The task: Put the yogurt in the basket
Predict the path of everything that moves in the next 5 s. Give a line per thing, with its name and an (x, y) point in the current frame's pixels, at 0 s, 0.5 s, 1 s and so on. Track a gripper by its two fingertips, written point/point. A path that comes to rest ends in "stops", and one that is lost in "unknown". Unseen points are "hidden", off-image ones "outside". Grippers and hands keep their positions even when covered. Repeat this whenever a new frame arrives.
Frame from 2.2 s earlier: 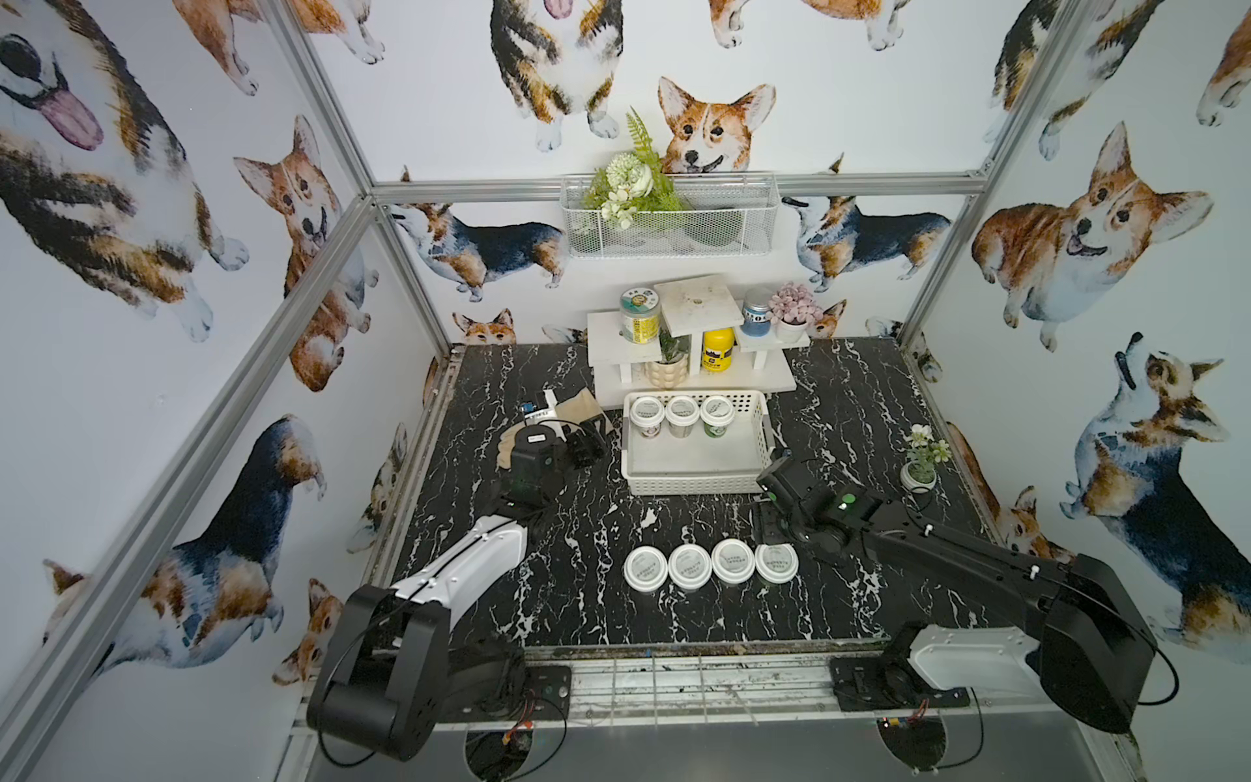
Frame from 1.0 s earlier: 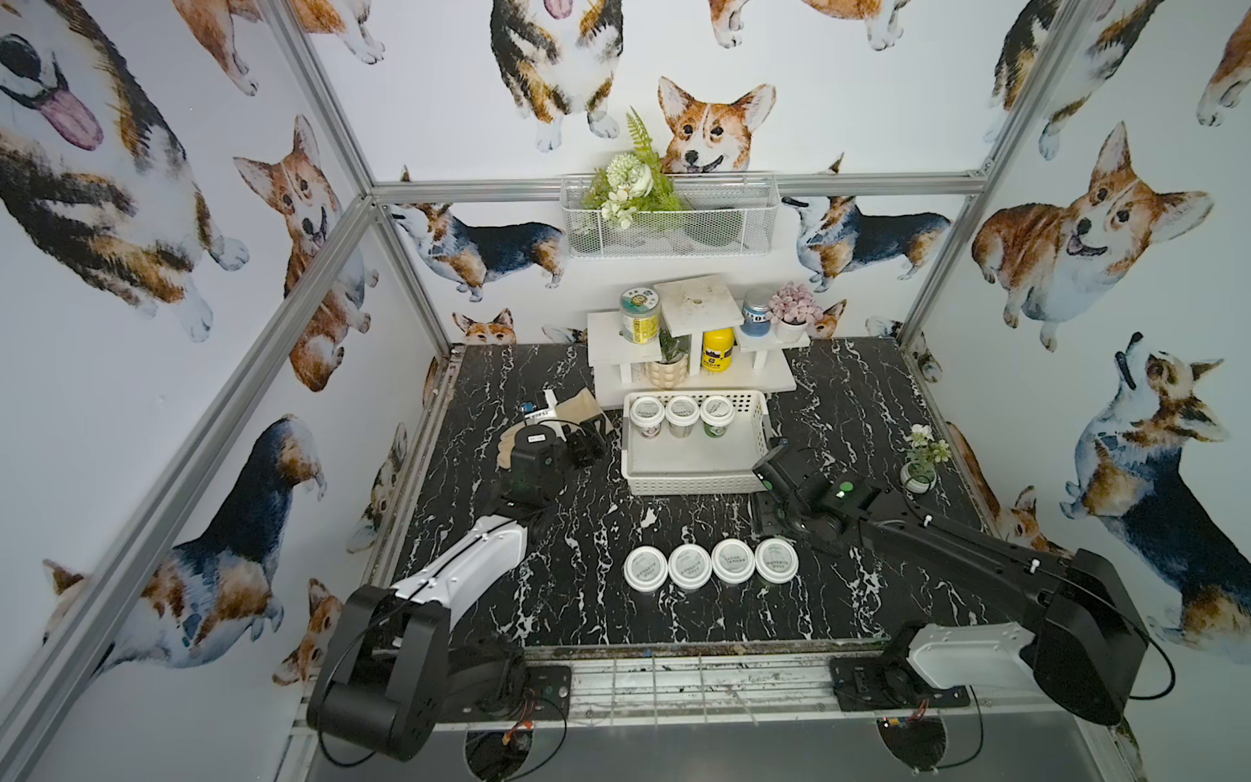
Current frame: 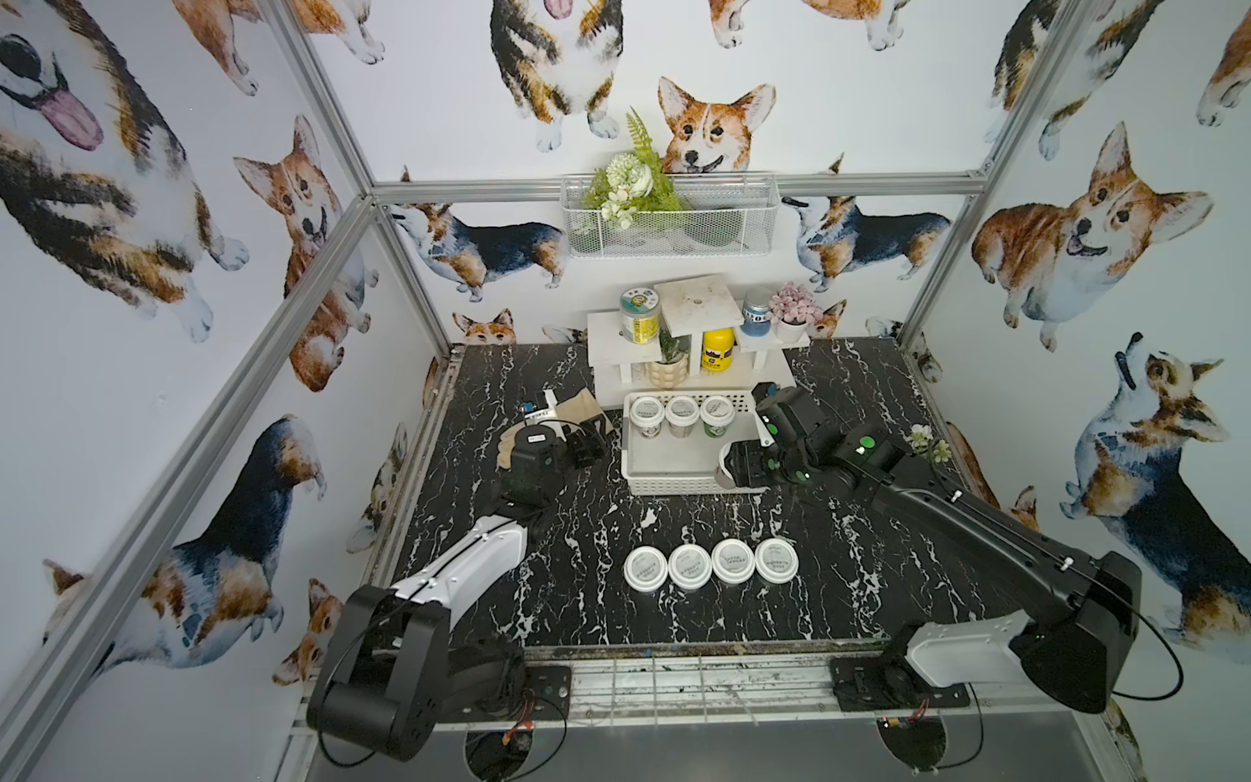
white-lidded yogurt cup: (737, 465) (743, 436) (746, 424) (743, 423) (739, 424) (733, 427) (712, 433) (679, 440) (647, 448) stops
right gripper: (731, 446)/(737, 485) (734, 415)/(740, 452) (734, 402)/(740, 437) (732, 401)/(736, 435) (726, 404)/(731, 438) (720, 409)/(725, 442) (697, 415)/(703, 448) (662, 423)/(670, 456) (628, 430)/(637, 463) stops

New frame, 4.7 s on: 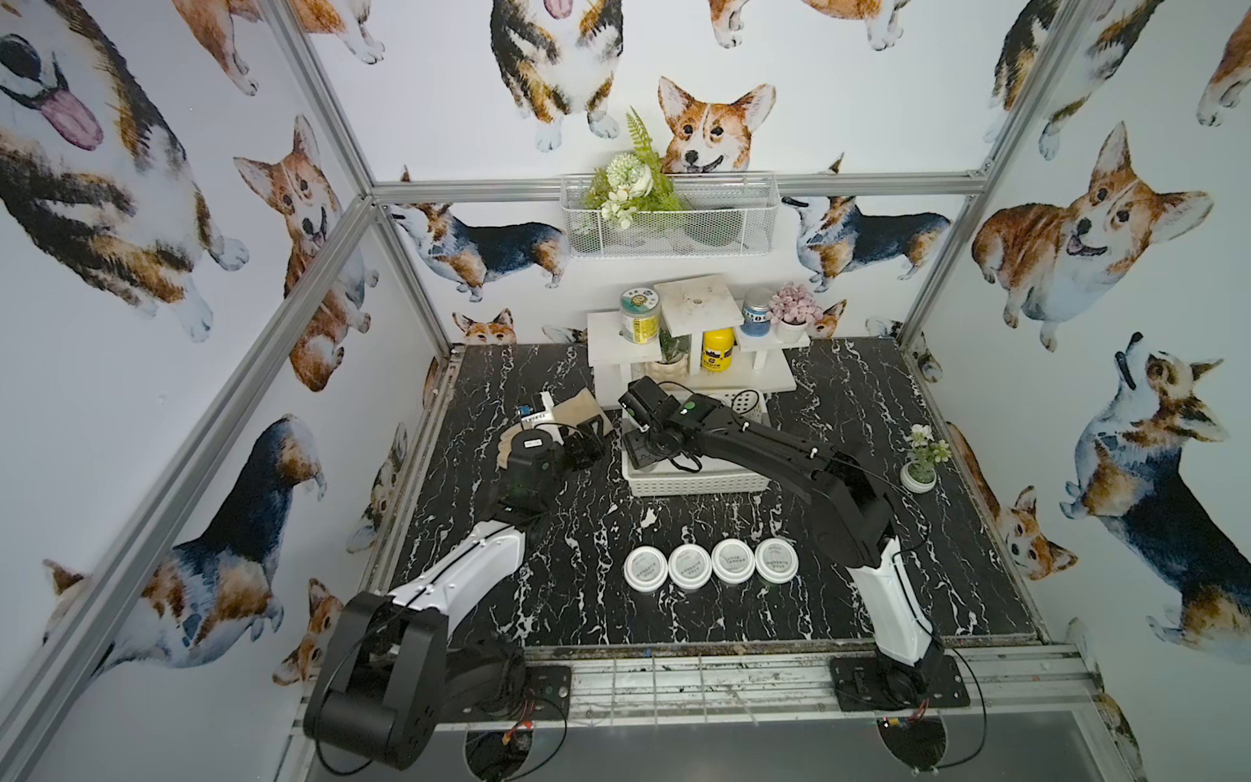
right gripper: (628, 436)/(637, 469) (624, 428)/(636, 464) (680, 445)/(690, 483) (736, 465)/(744, 504) (732, 481)/(742, 521) (733, 521)/(744, 560) (759, 533)/(765, 570) (761, 538)/(767, 575) stops

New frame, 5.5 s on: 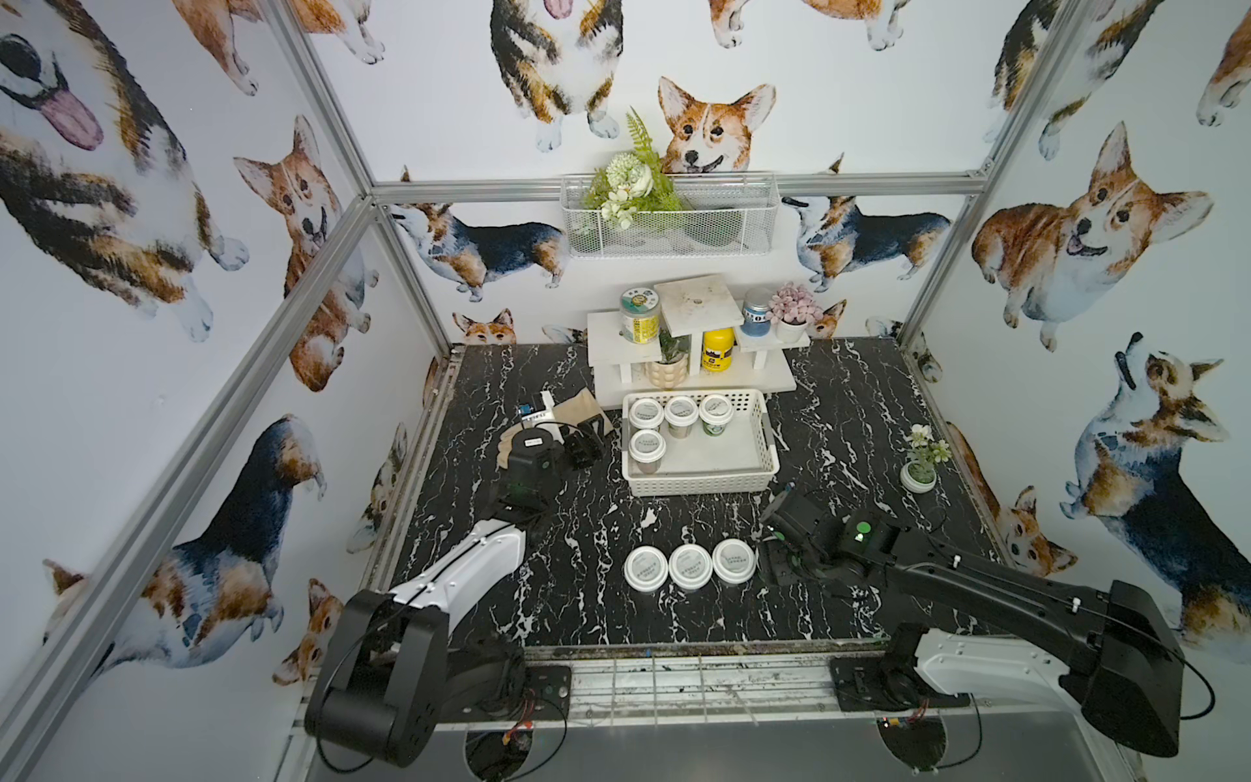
white-lidded green yogurt cup: (776, 561) (776, 559) (777, 554) (778, 548) (768, 525) (748, 493) (717, 463) (695, 442) (688, 441) stops
right gripper: (758, 545)/(766, 583) (760, 543)/(766, 581) (762, 538)/(769, 574) (764, 533)/(772, 568) (752, 506)/(761, 543) (731, 471)/(741, 510) (700, 440)/(710, 478) (676, 417)/(686, 454) (669, 415)/(679, 452) (665, 422)/(674, 456) (662, 425)/(672, 458)

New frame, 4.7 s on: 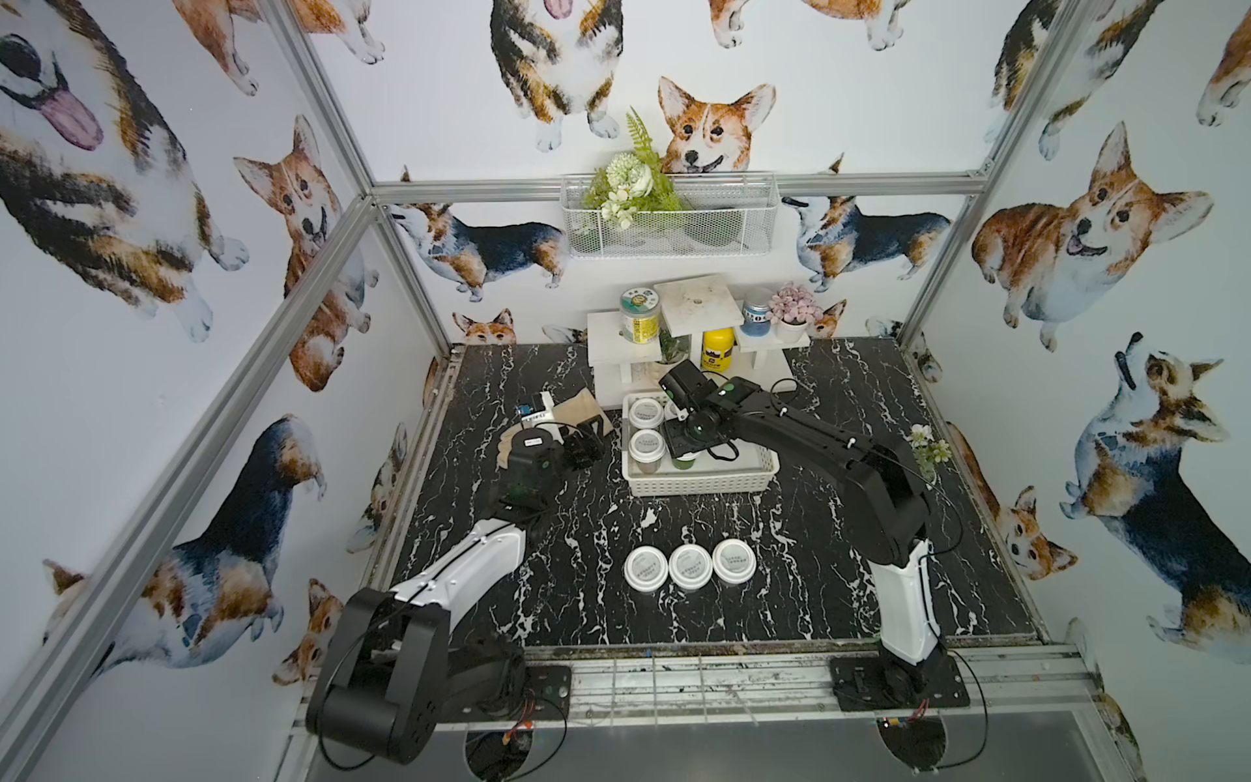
right gripper: (663, 424)/(672, 457) (661, 426)/(671, 459) (665, 430)/(675, 463) (672, 436)/(681, 470) (669, 434)/(678, 468) (664, 432)/(674, 466) (664, 426)/(674, 459) (689, 433)/(699, 471) (737, 470)/(745, 510) (755, 475)/(762, 520) (738, 491)/(747, 533)

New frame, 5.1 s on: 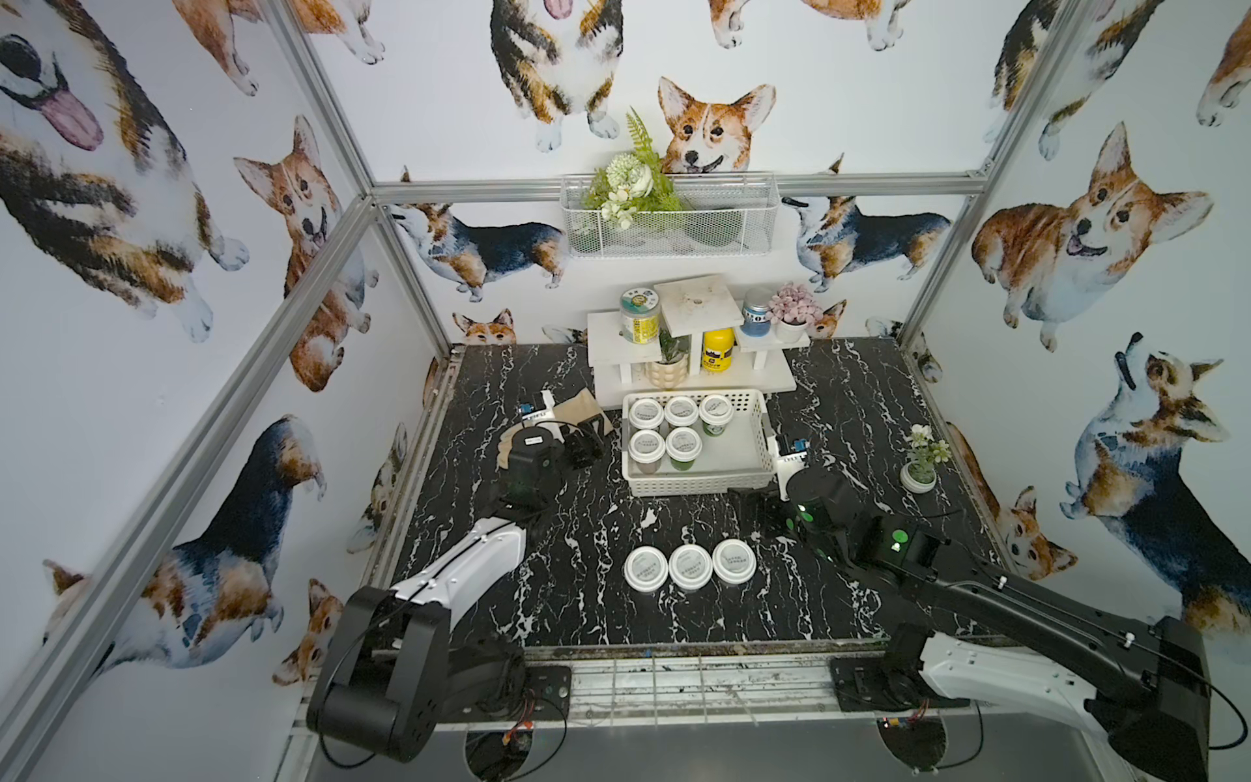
white-lidded yogurt cup: (733, 561) (733, 561) (733, 561) (733, 561) (733, 561) hidden hidden (735, 561) (740, 514) (748, 457) (739, 437)
right gripper: (733, 495)/(743, 536) (728, 531)/(738, 571) (721, 550)/(735, 589) (716, 553)/(730, 591) (714, 554)/(728, 592) (715, 556)/(729, 592) (716, 556)/(730, 591) (717, 551)/(733, 586) (723, 499)/(734, 538) (732, 437)/(742, 476) (725, 416)/(734, 454)

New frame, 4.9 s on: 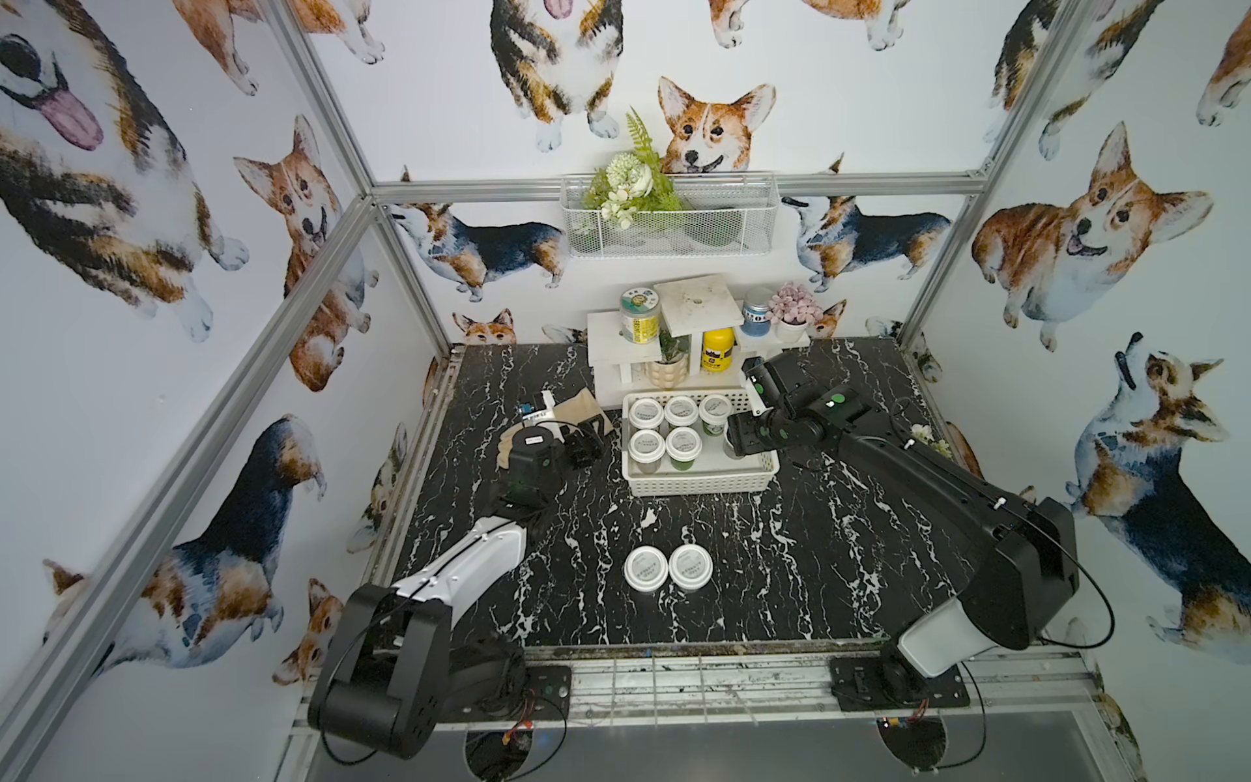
white-lidded yogurt cup: (741, 438) (728, 433) (723, 436) (722, 441) stops
right gripper: (727, 416)/(737, 456) (712, 414)/(722, 449) (707, 418)/(717, 453) (706, 423)/(715, 458) (703, 426)/(711, 461) (696, 424)/(705, 459) (702, 423)/(711, 459) (715, 440)/(724, 477) (717, 474)/(728, 512) (716, 516)/(727, 555) (693, 537)/(709, 575)

